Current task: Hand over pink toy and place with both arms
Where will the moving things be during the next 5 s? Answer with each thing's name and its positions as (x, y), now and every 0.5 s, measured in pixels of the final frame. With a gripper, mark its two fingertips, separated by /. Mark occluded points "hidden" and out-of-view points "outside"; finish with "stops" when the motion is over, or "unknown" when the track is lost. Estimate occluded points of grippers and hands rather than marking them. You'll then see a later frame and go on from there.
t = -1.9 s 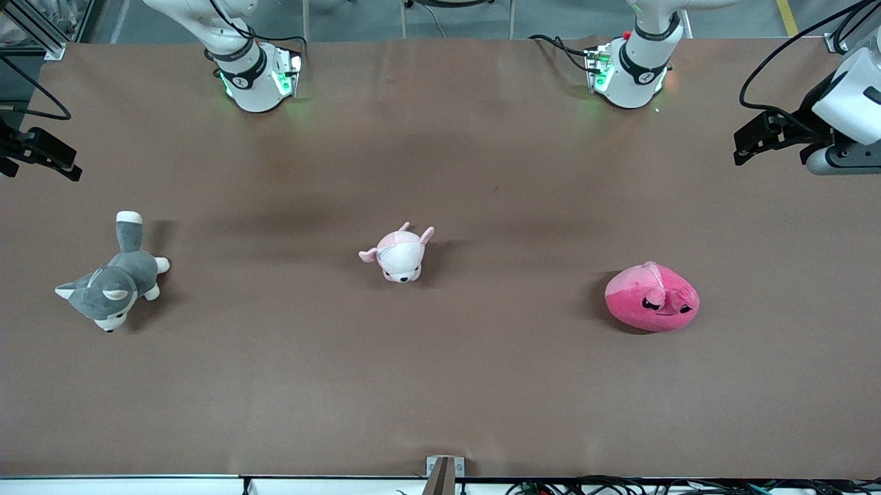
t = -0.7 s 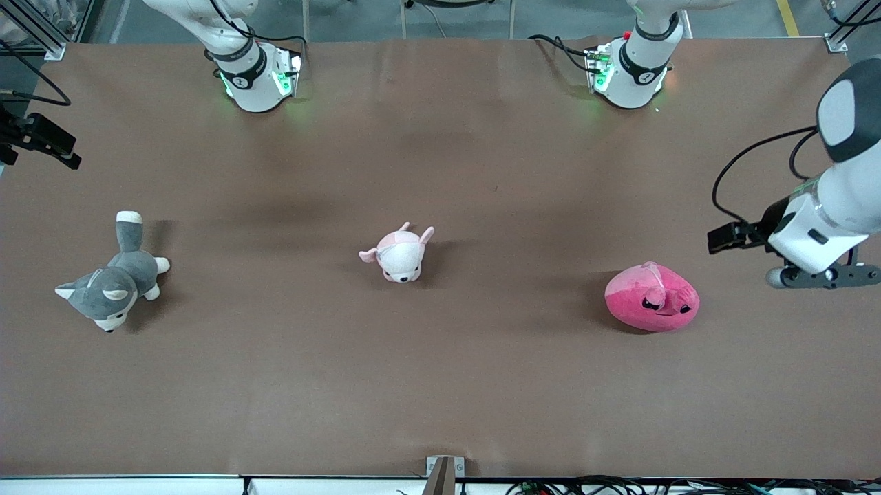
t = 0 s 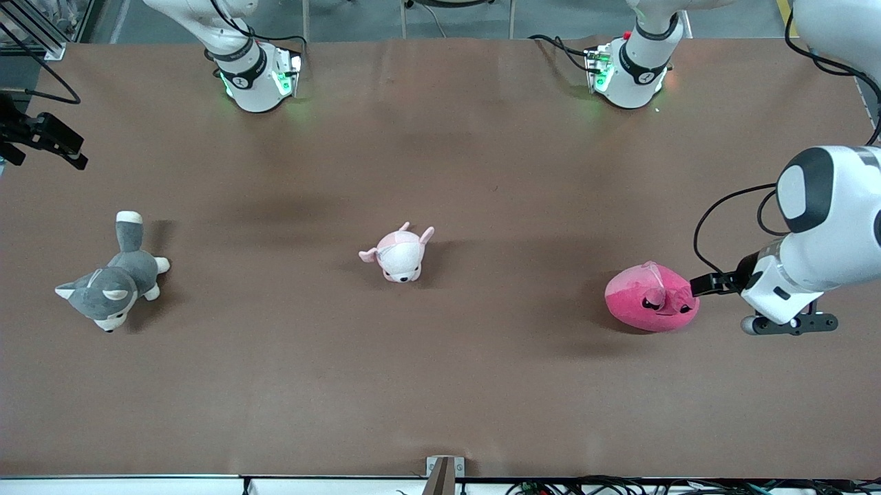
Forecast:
round bright pink plush toy: (651, 297) (651, 297) (651, 297) (650, 297) (637, 276) (576, 243) (491, 214) (411, 204) (372, 205) (350, 205) (346, 206)
robot's left gripper: (696, 292)/(740, 289) (682, 297)/(714, 295) (676, 299)/(701, 297) (683, 299)/(687, 299) (671, 275)/(674, 275) (597, 227)/(600, 227) (505, 179)/(508, 179) (424, 176)/(427, 175) (376, 182)/(379, 181) (350, 181)/(352, 179) (348, 181)/(351, 180)
robot's right gripper: (24, 161)/(82, 165) (24, 159)/(82, 163) (34, 160)/(88, 163) (61, 165)/(109, 165) (110, 173)/(150, 167) (180, 173)/(209, 160) (231, 162)/(252, 151) (271, 179)/(288, 169) (292, 185)/(307, 175) (310, 195)/(327, 184) (297, 206)/(318, 196)

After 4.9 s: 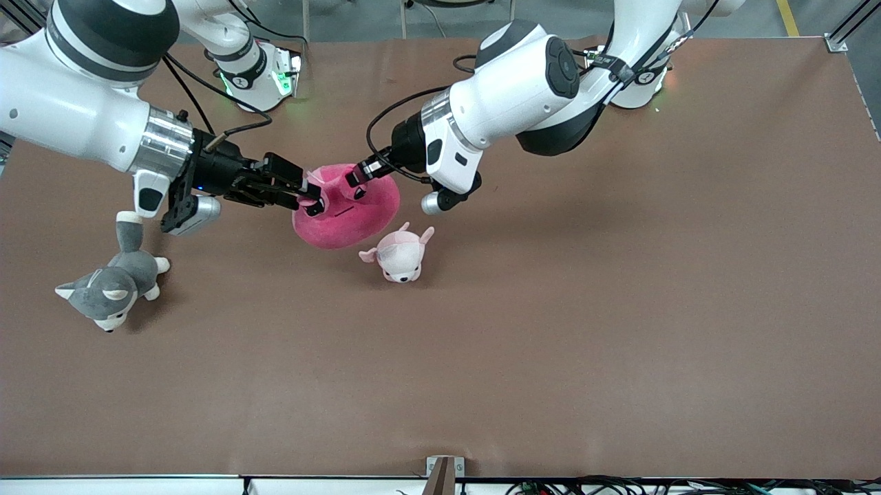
round bright pink plush toy: (346, 206) (347, 206) (349, 205) (342, 214) (325, 234) (282, 252) (259, 264) (249, 272) stops
robot's left gripper: (349, 181)/(352, 180) (349, 182)/(352, 180) (349, 183)/(352, 181) (342, 185)/(357, 177) (351, 200)/(385, 184) (458, 249)/(497, 230) (590, 248)/(642, 240) (726, 214)/(789, 209) (761, 176)/(821, 168) (755, 173)/(815, 166) (749, 173)/(808, 168)
robot's right gripper: (300, 204)/(320, 195) (307, 201)/(329, 191) (318, 198)/(322, 196) (318, 199)/(322, 197) (301, 214)/(304, 213) (251, 244)/(254, 244) (231, 261)/(233, 262) (220, 270)/(222, 271) stops

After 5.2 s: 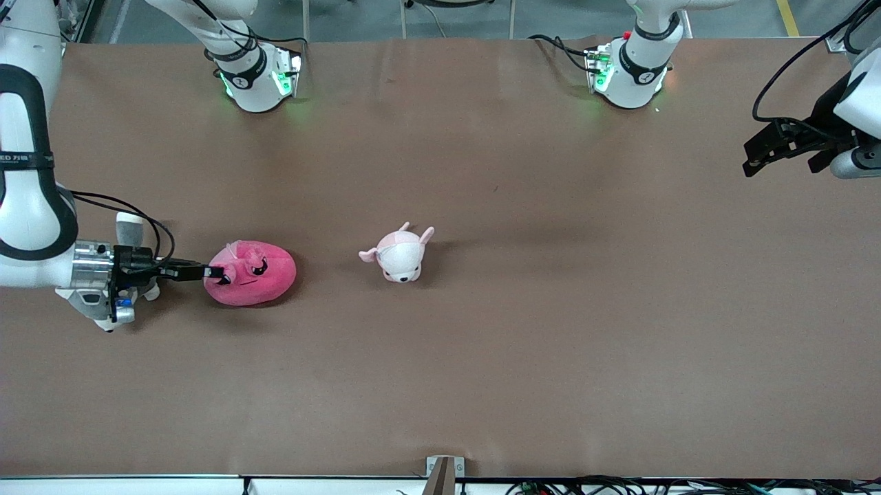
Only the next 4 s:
robot's right gripper: (220, 271)/(222, 272) (177, 271)/(190, 278) (75, 249)/(112, 257) (4, 221)/(58, 229) outside/(54, 230) outside/(50, 205) (14, 168)/(72, 174) (21, 168)/(78, 172) (22, 168)/(80, 172)

